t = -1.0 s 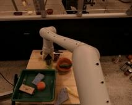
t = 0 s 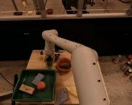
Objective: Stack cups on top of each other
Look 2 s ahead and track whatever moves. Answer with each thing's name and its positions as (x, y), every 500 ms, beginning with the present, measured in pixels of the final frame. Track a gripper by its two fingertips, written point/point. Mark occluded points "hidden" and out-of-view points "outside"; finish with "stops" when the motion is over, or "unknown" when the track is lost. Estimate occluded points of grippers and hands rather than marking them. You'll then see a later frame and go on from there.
robot's right gripper: (49, 64)/(48, 64) (53, 64)/(44, 65) (55, 63)/(42, 64) stops

